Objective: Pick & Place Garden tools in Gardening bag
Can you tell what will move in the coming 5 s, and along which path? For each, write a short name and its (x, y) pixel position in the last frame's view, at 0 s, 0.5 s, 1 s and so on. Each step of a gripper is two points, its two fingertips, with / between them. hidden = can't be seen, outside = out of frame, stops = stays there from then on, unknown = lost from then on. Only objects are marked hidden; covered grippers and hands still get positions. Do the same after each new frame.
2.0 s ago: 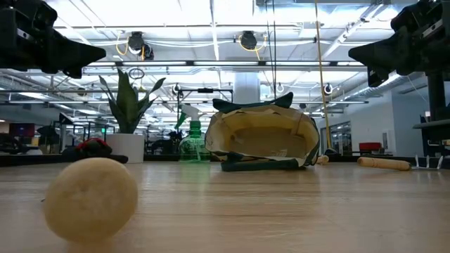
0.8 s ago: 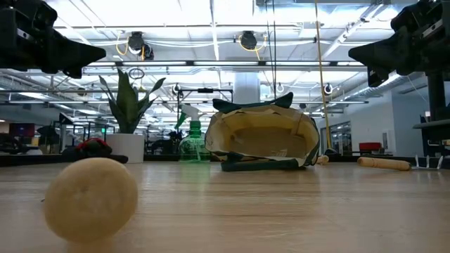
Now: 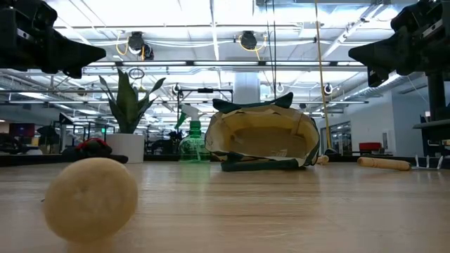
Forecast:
robot's left gripper: (105, 54)/(104, 53) (105, 54)/(104, 53) (105, 54)/(104, 53) (105, 54)/(104, 53) (111, 63)/(111, 62) (111, 59)/(110, 58) (112, 61)/(112, 60) (113, 48)/(109, 40) (117, 44)/(112, 36) (118, 47)/(114, 40) (118, 47)/(114, 40)
robot's right gripper: (354, 66)/(354, 66) (354, 66)/(354, 66) (354, 63)/(354, 63) (353, 53)/(353, 53) (351, 37)/(346, 42) (335, 52)/(329, 56) (328, 75)/(323, 77) (296, 85)/(294, 85) (290, 101)/(290, 99) stops

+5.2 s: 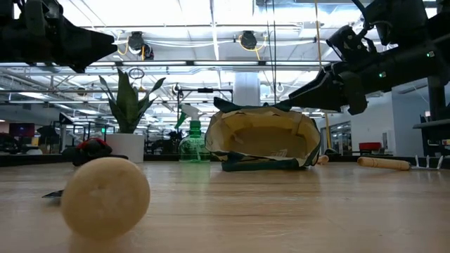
beige and green gardening bag: (262, 137) (264, 137) (265, 135) (263, 133) (257, 123) (254, 120) (248, 121) (243, 125) stops
robot's left gripper: (118, 47)/(114, 40) (118, 47)/(114, 40) (118, 47)/(114, 40) (118, 47)/(114, 40) (118, 47)/(114, 39) (118, 46)/(114, 37) (127, 46)/(124, 36) (166, 33)/(164, 26) (200, 52)/(200, 54) (221, 80)/(219, 87) (214, 97)/(211, 104)
robot's right gripper: (291, 103)/(291, 97) (295, 117)/(296, 108) (294, 117)/(295, 112) (291, 107)/(291, 107) (274, 81)/(274, 81) (271, 80)/(271, 80) (263, 88)/(263, 88) (265, 98)/(265, 98) stops

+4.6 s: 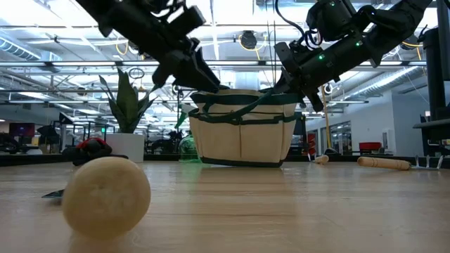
beige and green gardening bag: (243, 127) (243, 127) (242, 127) (242, 127) (241, 125) (239, 124) (238, 121) (237, 119) (229, 122) stops
robot's left gripper: (220, 85)/(218, 92) (214, 97)/(211, 104) (209, 105)/(207, 109) (210, 105)/(209, 105) (211, 102)/(211, 102) (212, 94)/(211, 95) (210, 90)/(209, 90) (207, 76)/(206, 76) (199, 90)/(196, 90) (201, 89)/(193, 89) (191, 58)/(182, 58)
robot's right gripper: (266, 101)/(266, 101) (266, 101)/(266, 101) (266, 101)/(266, 101) (265, 100)/(265, 100) (261, 93)/(261, 93) (260, 92)/(260, 92) (257, 88)/(257, 88) (254, 81)/(257, 89) (253, 78)/(256, 87) stops

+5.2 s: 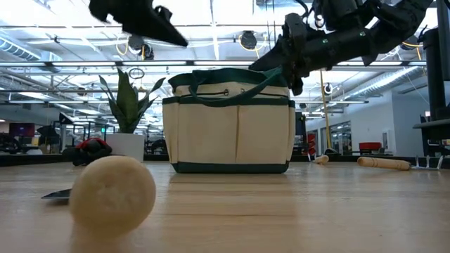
robot's left gripper: (188, 44)/(181, 42) (167, 22)/(161, 16) (151, 37)/(149, 35) (145, 45)/(144, 42) stops
robot's right gripper: (250, 69)/(253, 78) (253, 69)/(256, 77) (256, 77)/(260, 85) (266, 100)/(271, 105) (282, 120)/(289, 123) (308, 137)/(317, 139) (313, 136)/(323, 136) (317, 142)/(327, 144) (316, 146)/(325, 148) (305, 134)/(313, 135) (316, 138)/(324, 137)

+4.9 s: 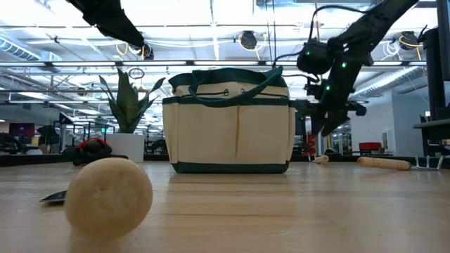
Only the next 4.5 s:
hand rake with wooden handle: (319, 160) (319, 160) (321, 160) (322, 158) (318, 152) (304, 121) (261, 51) (219, 44) (217, 55) (215, 66)
robot's left gripper: (145, 46)/(144, 42) (145, 46)/(144, 42) (145, 46)/(143, 42) (145, 46)/(143, 42) (145, 46)/(143, 42) (145, 46)/(143, 42) (152, 36)/(152, 31) stops
robot's right gripper: (315, 133)/(323, 133) (316, 150)/(325, 149) (322, 154)/(331, 154) (327, 160)/(334, 159) (324, 158)/(327, 157) (302, 120)/(305, 119) (263, 53)/(265, 53) (226, 51)/(228, 50) (226, 63)/(227, 61) (230, 77)/(231, 75)

